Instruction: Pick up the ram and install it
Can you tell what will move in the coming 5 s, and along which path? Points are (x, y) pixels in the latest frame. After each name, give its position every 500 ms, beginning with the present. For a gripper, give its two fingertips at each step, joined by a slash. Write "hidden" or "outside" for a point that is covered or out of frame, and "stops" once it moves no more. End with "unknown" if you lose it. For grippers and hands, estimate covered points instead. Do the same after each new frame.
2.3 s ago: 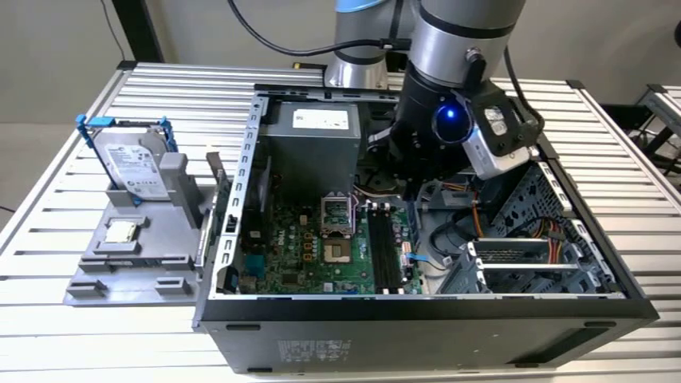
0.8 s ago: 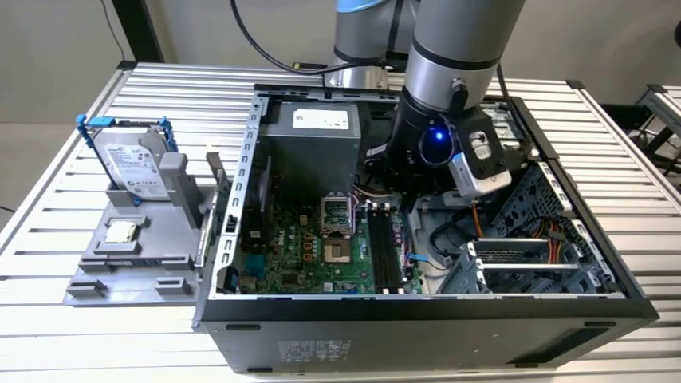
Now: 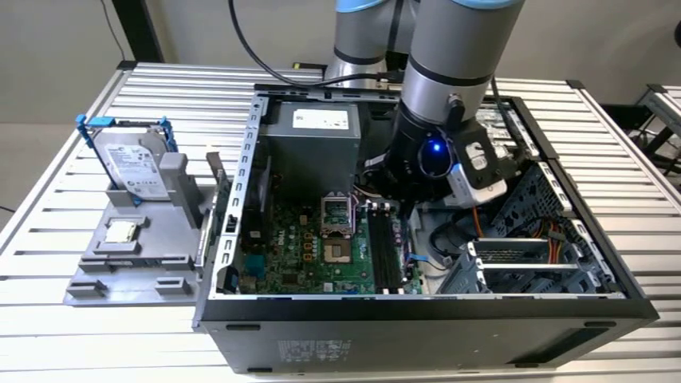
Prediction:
RAM stick: (403, 235) (403, 237) (402, 238) (401, 241) (400, 243) (399, 244) (398, 246) stops
gripper: (403, 212)/(403, 212) (402, 213)/(402, 213) (402, 215)/(402, 215) (401, 218)/(401, 218) (400, 222)/(400, 222) (399, 225)/(399, 225) (398, 226)/(398, 226) stops

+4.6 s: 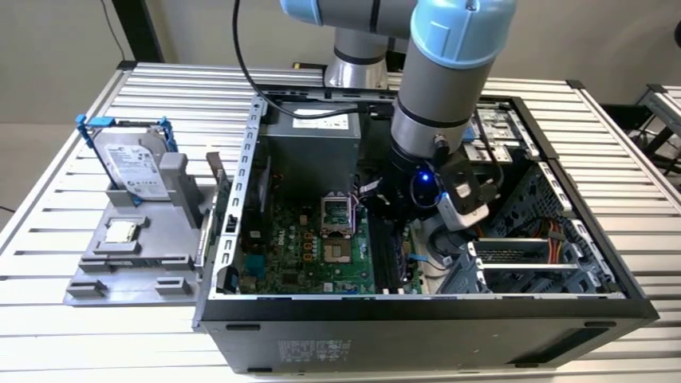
gripper: (395, 230)/(395, 230) (394, 230)/(394, 230) (394, 231)/(394, 231) (394, 231)/(394, 231) (394, 232)/(394, 232) (393, 232)/(393, 232) (393, 232)/(393, 232) (393, 235)/(393, 235) (393, 235)/(393, 235) (423, 230)/(365, 230) (424, 226)/(365, 226)

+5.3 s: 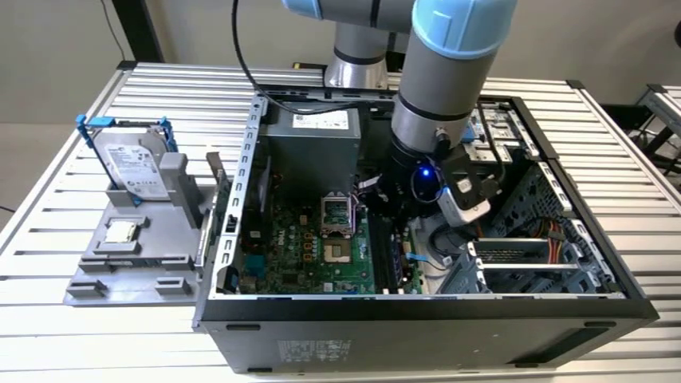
gripper: (426, 222)/(366, 222) (430, 212)/(368, 212) (397, 218)/(397, 218) stops

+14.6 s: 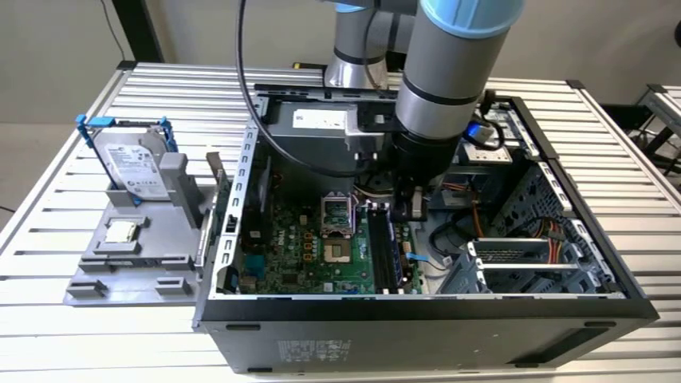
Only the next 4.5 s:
gripper: (396, 218)/(396, 218) (395, 219)/(395, 219) (396, 225)/(396, 225) (396, 230)/(396, 230) (396, 234)/(396, 234) (397, 232)/(397, 232) (400, 223)/(400, 223) (404, 213)/(404, 213) (407, 204)/(407, 204) (407, 204)/(407, 204)

